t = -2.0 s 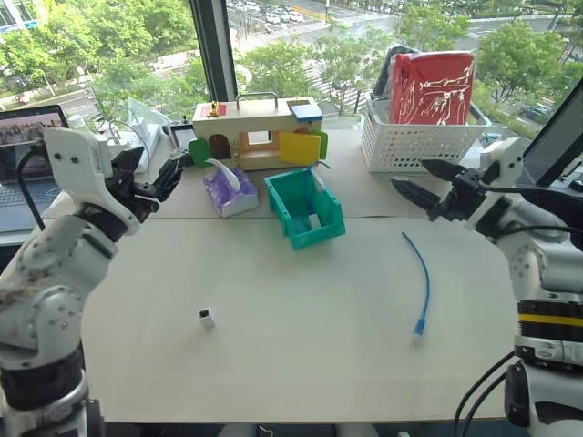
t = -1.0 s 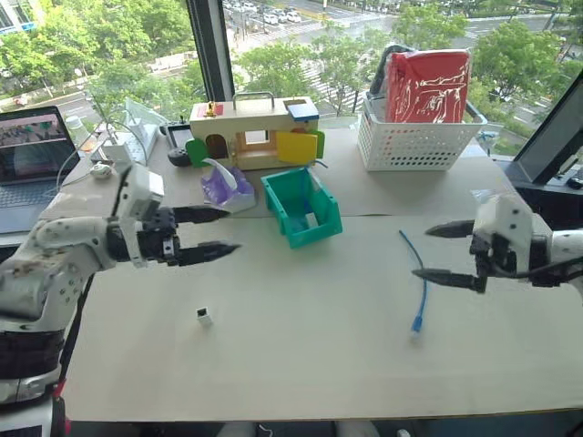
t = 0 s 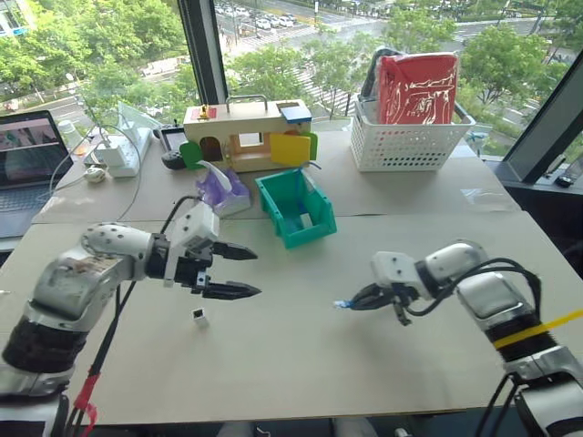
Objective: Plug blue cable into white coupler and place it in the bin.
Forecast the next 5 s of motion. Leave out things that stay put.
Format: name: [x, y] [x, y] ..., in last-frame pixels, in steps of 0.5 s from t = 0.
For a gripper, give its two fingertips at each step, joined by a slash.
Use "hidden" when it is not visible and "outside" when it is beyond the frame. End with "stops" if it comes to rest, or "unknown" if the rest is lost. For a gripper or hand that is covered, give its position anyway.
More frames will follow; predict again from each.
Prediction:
blue network cable: [383, 295] [367, 294] [351, 293] [344, 293] [344, 284] [379, 186] [409, 104] [423, 127] [420, 127] [422, 124] [424, 120]
left gripper: [259, 257]/[261, 291] [275, 272]/[278, 300] [291, 287]/[294, 308] [299, 295]/[301, 305] [304, 285]/[306, 292] [342, 201]/[344, 208] [360, 139]/[364, 147] [371, 156]/[374, 163] [370, 155]/[374, 163] [371, 152]/[376, 160] [373, 149]/[377, 157]
right gripper: [349, 302]/[350, 308] [331, 300]/[332, 306] [313, 298]/[313, 304] [306, 297]/[306, 304] [333, 231]/[325, 250] [408, 118]/[403, 127] [391, 119]/[386, 125] [383, 125]/[382, 132] [387, 131]/[384, 137] [383, 136]/[381, 142] [380, 141]/[377, 147]

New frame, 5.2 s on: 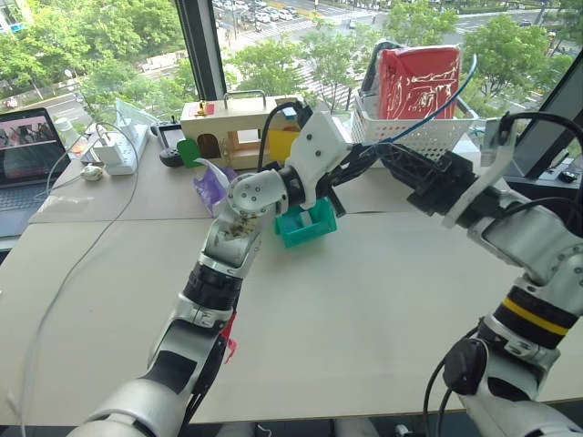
blue network cable: [424, 119] [425, 120] [424, 119] [430, 115] [425, 113] [412, 115] [411, 119] [416, 118] [441, 119] [462, 120] [447, 118]
small white coupler: hidden hidden hidden hidden hidden [198, 320] [198, 318] [214, 305] [250, 296] [264, 307] [262, 301]
left gripper: [373, 147]/[378, 156] [375, 149]/[380, 157] [375, 150]/[379, 158] [364, 146]/[377, 167] [281, 177]/[300, 215] [182, 265]/[193, 299] [194, 307]/[205, 333] [226, 298]/[231, 310] [264, 295]/[264, 306] [278, 308]/[274, 319] [276, 301]/[274, 313]
right gripper: [378, 143]/[375, 149] [380, 140]/[377, 146] [380, 142]/[377, 147] [384, 140]/[381, 145] [381, 141]/[379, 147] [370, 151]/[368, 156] [368, 156]/[365, 161] [371, 155]/[369, 161] [390, 156]/[388, 162] [406, 157]/[404, 163] [394, 155]/[392, 161]

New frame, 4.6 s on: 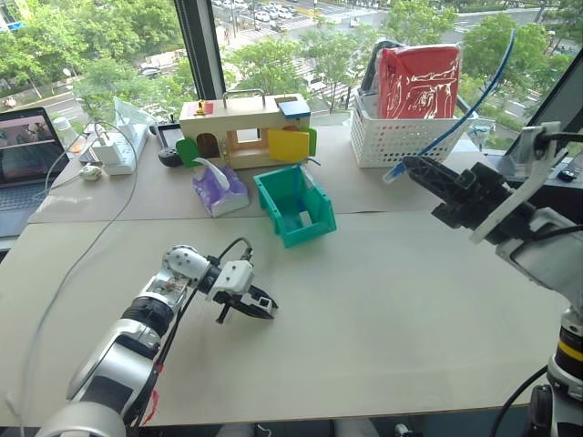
blue network cable: [461, 119] [444, 117] [442, 118] [441, 118] [428, 122] [423, 127] [434, 135] [439, 135] [445, 131] [456, 123] [461, 122]
small white coupler: [264, 306] [261, 300] [265, 301] [268, 302] [270, 302] [274, 301] [274, 300] [269, 299] [250, 309] [256, 297] [289, 295]
left gripper: [278, 308]/[274, 319] [276, 300]/[274, 311] [275, 292]/[270, 318] [274, 284]/[265, 324] [255, 289]/[263, 319] [245, 300]/[273, 317] [261, 294]/[293, 311] [271, 290]/[290, 301] [262, 305]/[264, 316] [272, 295]/[269, 310] [303, 289]/[301, 313]
right gripper: [405, 157]/[403, 162] [392, 155]/[389, 160] [390, 154]/[388, 159] [389, 154]/[386, 158] [379, 158]/[377, 164] [375, 165]/[373, 170] [384, 171]/[381, 176] [389, 170]/[387, 175] [394, 166]/[391, 170] [401, 159]/[399, 165] [403, 156]/[400, 162]

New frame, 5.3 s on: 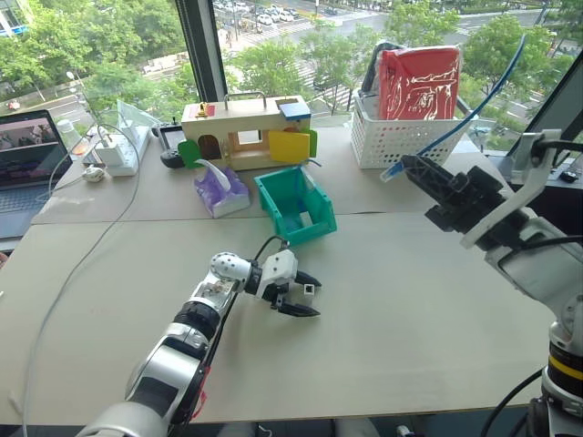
blue network cable: [464, 121] [465, 114] [456, 119] [436, 156] [372, 224] [350, 242] [354, 247] [358, 252] [357, 255] [354, 258] [355, 260]
left gripper: [322, 286]/[321, 314] [309, 278]/[312, 309] [309, 284]/[312, 304] [311, 285]/[314, 298] [308, 279]/[313, 292] [312, 287]/[319, 300] [312, 290]/[319, 303] [311, 293]/[319, 307] stops
right gripper: [404, 155]/[401, 160] [404, 149]/[401, 155] [398, 154]/[395, 159] [387, 190]/[385, 195] [344, 249]/[341, 254] [324, 264]/[321, 269] [328, 267]/[324, 271] [331, 270]/[328, 274] [331, 275]/[328, 278] stops

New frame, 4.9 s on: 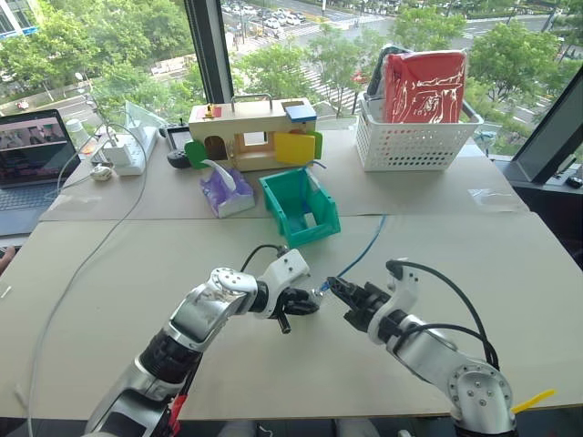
blue network cable: [354, 260] [355, 259] [355, 255] [360, 250] [355, 243] [347, 241] [345, 243] [339, 248] [333, 224] [340, 157] [294, 174]
small white coupler: [315, 297] [315, 297] [317, 296] [323, 294] [323, 294] [323, 294] [323, 296] [319, 301] [318, 279] [324, 222] [290, 225]
left gripper: [311, 294]/[320, 308] [311, 295]/[320, 309] [312, 295]/[320, 308] [317, 293]/[327, 305] [318, 293]/[327, 305] [318, 293]/[327, 306] [317, 295]/[326, 308] [314, 295]/[328, 314] [293, 286]/[312, 312] [251, 277]/[267, 301] [230, 284]/[251, 306]
right gripper: [330, 277]/[327, 281] [330, 277]/[327, 282] [331, 276]/[328, 281] [336, 273]/[332, 278] [335, 272]/[331, 277] [331, 273]/[328, 279] [328, 277]/[325, 282] [324, 283]/[321, 288] [322, 260]/[319, 265] [331, 198]/[328, 203] [293, 191]/[291, 198]

